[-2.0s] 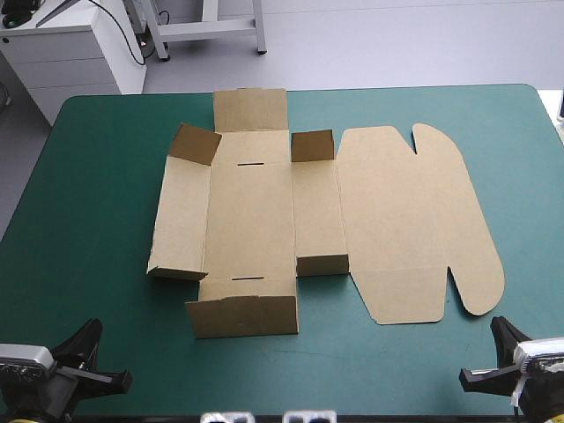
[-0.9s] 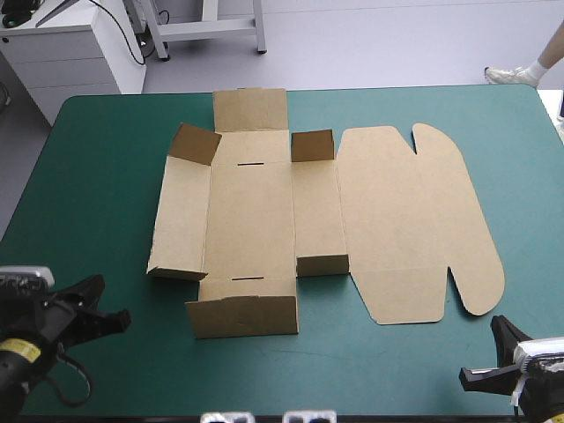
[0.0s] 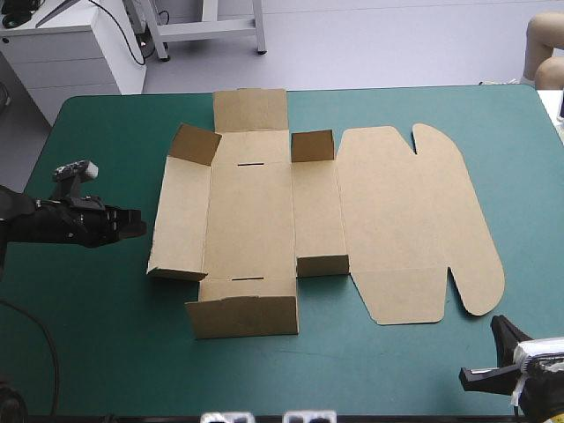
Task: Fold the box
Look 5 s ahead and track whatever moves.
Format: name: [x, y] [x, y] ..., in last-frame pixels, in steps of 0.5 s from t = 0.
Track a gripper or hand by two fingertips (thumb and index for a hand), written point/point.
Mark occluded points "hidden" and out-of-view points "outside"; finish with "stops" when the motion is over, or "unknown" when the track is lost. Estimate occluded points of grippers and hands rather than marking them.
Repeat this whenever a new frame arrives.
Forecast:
brown cardboard box: [323, 219] [323, 219] [323, 219] [324, 219] [325, 218] [317, 210] [319, 221] [327, 251] [311, 253] [302, 252] [317, 242]
left gripper: [143, 230]/[146, 227] [131, 233]/[128, 210] [133, 238]/[160, 225] [159, 245]/[178, 230] [184, 248]/[194, 243] [181, 223]/[185, 221] [185, 183]/[188, 183] [204, 162]/[207, 164] [221, 143]/[223, 147] [237, 130]/[237, 135] [248, 135]/[248, 140]

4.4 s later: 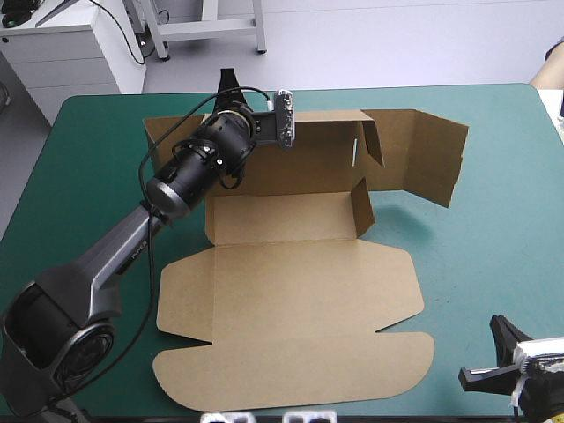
brown cardboard box: [299, 255] [314, 244] [328, 234] [335, 230] [327, 248] [326, 277] [330, 293] [329, 288] [336, 284] [341, 280] [342, 278]
left gripper: [234, 129]/[234, 134] [246, 134]/[246, 139] [257, 139]/[257, 144] [259, 143]/[259, 148] [253, 165]/[254, 171] [254, 191]/[254, 196] [249, 184]/[249, 190] [258, 163]/[259, 168] [265, 161]/[265, 166] [271, 162]/[272, 168] [274, 164]/[274, 169]
right gripper: [495, 317]/[460, 377] [495, 317]/[460, 377] [495, 317]/[460, 377] [495, 317]/[460, 377] [495, 317]/[460, 377] [495, 317]/[460, 377] [495, 317]/[460, 377] [495, 317]/[460, 377] [495, 317]/[460, 377] [495, 317]/[460, 377] [480, 276]/[452, 324]
human hand: outside outside [553, 81]/[550, 85] [548, 79]/[545, 84] outside outside [516, 13]/[507, 14] [540, 34]/[533, 38] outside outside outside

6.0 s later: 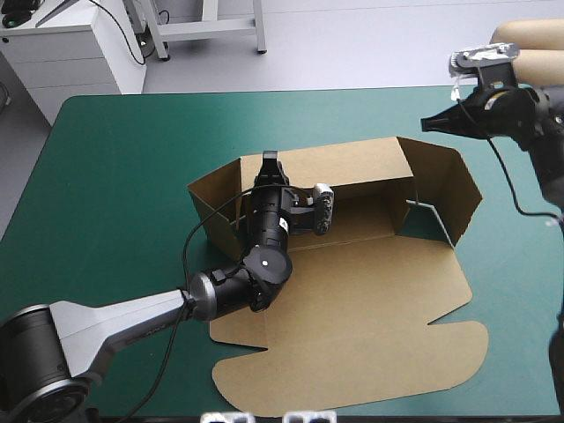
left gripper: [271, 167]/[271, 172] [271, 167]/[271, 172] [271, 167]/[271, 172] [271, 167]/[271, 172] [271, 167]/[271, 172] [271, 167]/[271, 172] [271, 167]/[271, 172] [271, 165]/[272, 175] [271, 162]/[272, 183] [271, 159]/[272, 191] [278, 167]/[278, 204]
right gripper: [425, 122]/[422, 128] [426, 132]/[409, 124] [425, 153]/[406, 140] [420, 178]/[408, 175] [413, 203]/[408, 208] [404, 217]/[404, 225] [387, 214]/[393, 224] [379, 215]/[383, 225] [383, 215]/[380, 225] [387, 216]/[377, 225] [387, 211]/[374, 218]

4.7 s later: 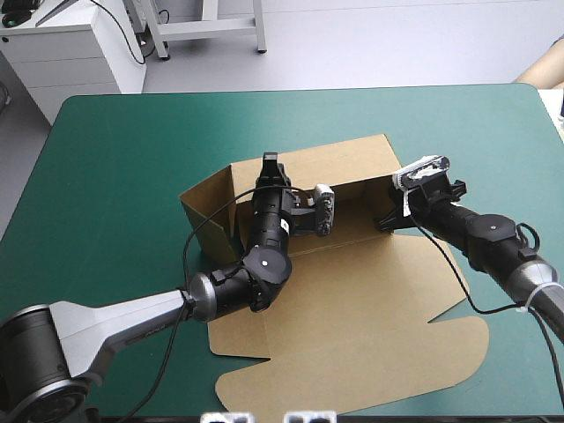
brown cardboard box: [334, 282] [333, 275] [331, 268] [329, 262] [326, 260] [326, 260] [329, 264] [335, 272] [342, 279] [346, 290] [348, 300]
left gripper: [271, 158]/[272, 195] [283, 175]/[283, 212] [296, 192]/[293, 229] [300, 211]/[297, 250] [244, 223]/[237, 274] [159, 235]/[160, 280] [127, 242]/[139, 268] [128, 233]/[138, 253] [130, 225]/[137, 237] [131, 222]/[137, 230] [133, 221]/[139, 230]
right gripper: [389, 216]/[375, 225] [385, 207]/[372, 214] [382, 198]/[369, 203] [377, 185]/[366, 188] [373, 176]/[364, 178] [373, 177]/[364, 180] [378, 180]/[370, 182] [390, 184]/[380, 183] [401, 188]/[390, 185] [406, 195]/[394, 192] [404, 200]/[392, 195]

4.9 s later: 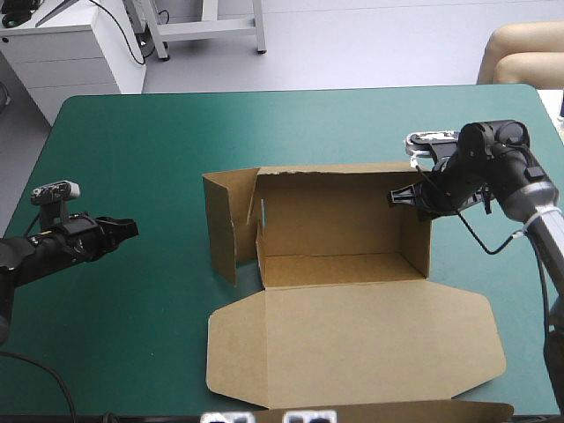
brown cardboard box: [348, 300] [347, 300] [346, 300] [347, 301] [347, 303] [347, 304] [347, 304] [345, 301] [344, 291] [344, 277] [344, 264]
right gripper: [406, 204]/[393, 200] [399, 189]/[388, 182] [396, 189]/[385, 180] [391, 184]/[380, 172] [386, 179]/[376, 164] [389, 189]/[376, 172] [406, 222]/[385, 206] [408, 228]/[389, 216] [406, 214]/[389, 205] [406, 196]/[390, 190] [407, 178]/[391, 175]

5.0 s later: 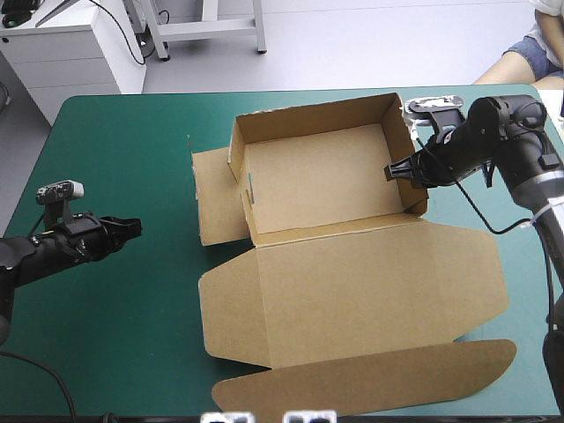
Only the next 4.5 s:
brown cardboard box: [344, 263] [339, 255] [286, 227] [299, 235] [312, 244] [318, 244] [324, 245] [325, 246] [323, 249] [322, 250]
left gripper: [138, 221]/[141, 230] [136, 220]/[139, 226] [151, 221]/[153, 226] [177, 201]/[180, 207] [189, 173]/[191, 178] [203, 165]/[204, 172] [209, 158]/[211, 164] [218, 161]/[220, 168] [230, 173]/[231, 181] [233, 182]/[234, 191]
right gripper: [407, 178]/[391, 174] [403, 171]/[390, 167] [377, 148]/[367, 146] [372, 153]/[362, 150] [372, 158]/[360, 153] [374, 158]/[362, 154] [377, 159]/[365, 155] [374, 160]/[362, 156] [367, 162]/[354, 158] [362, 162]/[350, 160]

